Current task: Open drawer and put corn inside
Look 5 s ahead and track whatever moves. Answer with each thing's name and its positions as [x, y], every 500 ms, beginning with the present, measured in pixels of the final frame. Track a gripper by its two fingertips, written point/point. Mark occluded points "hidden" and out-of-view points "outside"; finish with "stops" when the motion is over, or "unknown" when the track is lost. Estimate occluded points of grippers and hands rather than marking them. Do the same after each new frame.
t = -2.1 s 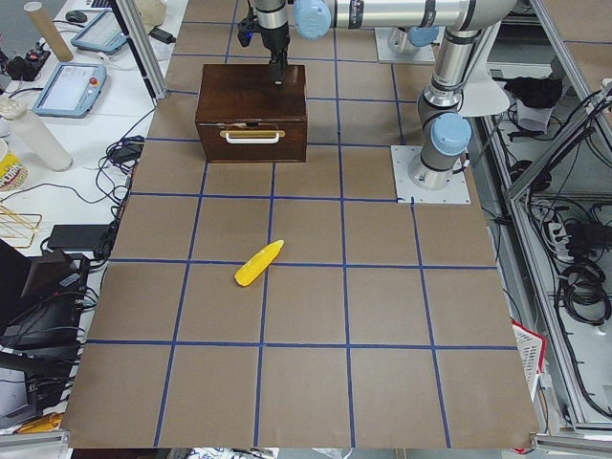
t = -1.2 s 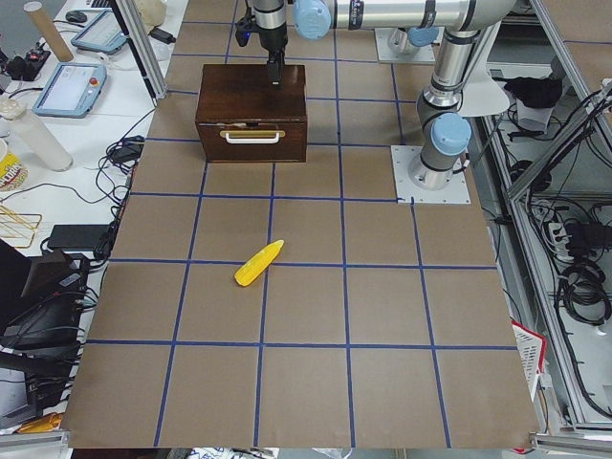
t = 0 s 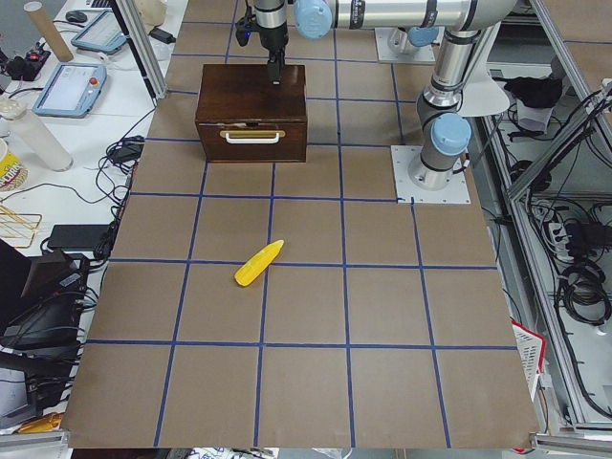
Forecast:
robot's left gripper: [278, 89]/[282, 70] [275, 97]/[277, 77] [269, 122]/[269, 97] [260, 149]/[260, 122] [255, 154]/[256, 127] [251, 157]/[252, 130] [250, 160]/[251, 134] [247, 162]/[249, 136] stops

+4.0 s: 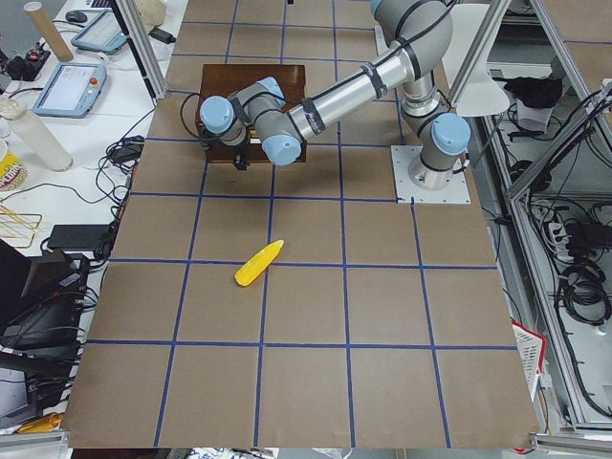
wooden drawer with white handle: [252, 120] [252, 120] [252, 120] [252, 121] [252, 123] [252, 126] [252, 128] [252, 133] [252, 138] [251, 144] [251, 151]
robot's left gripper: [247, 164]/[249, 138] [247, 164]/[249, 138] [247, 166]/[249, 140] [247, 167]/[250, 141] [246, 169]/[250, 143] [246, 173]/[251, 148] [244, 175]/[250, 149] [241, 177]/[247, 151] [241, 185]/[247, 159] [240, 191]/[248, 165] [240, 199]/[248, 173]

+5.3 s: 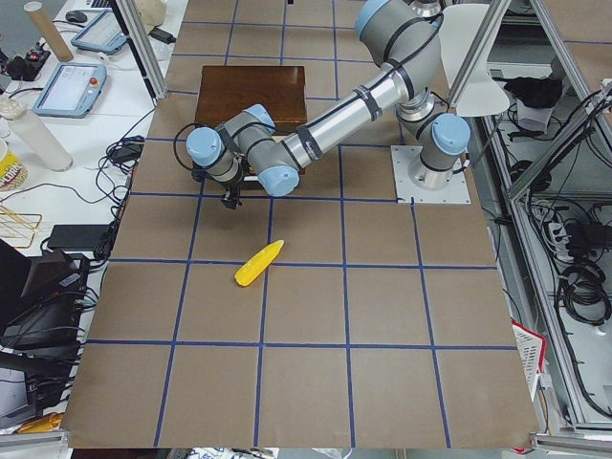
robot's left gripper: [240, 203]/[249, 177] [240, 205]/[250, 179] [242, 207]/[249, 179] [254, 234]/[250, 206] [257, 256]/[246, 231] [258, 266]/[244, 243] [267, 266]/[250, 246] [266, 273]/[249, 254] [267, 275]/[247, 259] [266, 274]/[249, 261] [259, 269]/[250, 262]

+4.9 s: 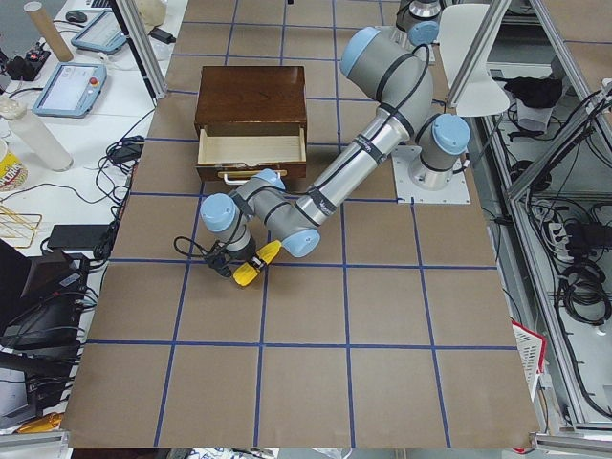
yellow corn cob: [256, 264] [252, 252] [246, 222] [238, 181] [232, 147] [238, 147] [244, 147] [248, 147] [247, 154] [247, 160] [247, 160]
robot's left gripper: [260, 270]/[251, 263] [254, 263]/[246, 254] [242, 228]/[238, 221] [231, 185]/[229, 178] [227, 151]/[227, 144] [237, 146]/[237, 139] [243, 146]/[243, 140] [244, 153]/[244, 146] [242, 156]/[243, 143] [241, 148]/[242, 126] [237, 117]/[239, 96]

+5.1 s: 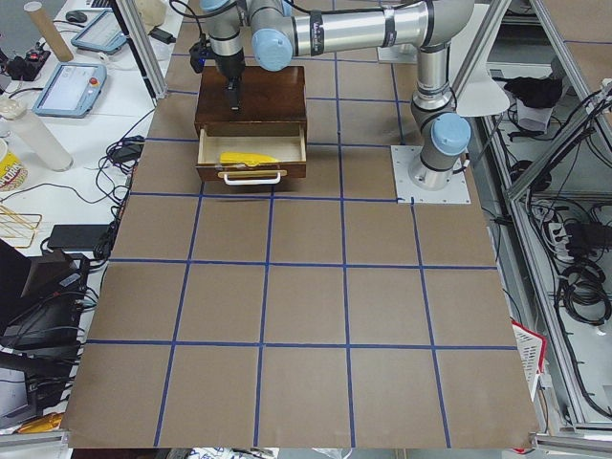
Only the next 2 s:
robot's left gripper: [238, 113]/[240, 92] [251, 80]/[252, 61] [264, 81]/[266, 62] [268, 82]/[269, 63] [274, 83]/[274, 64]

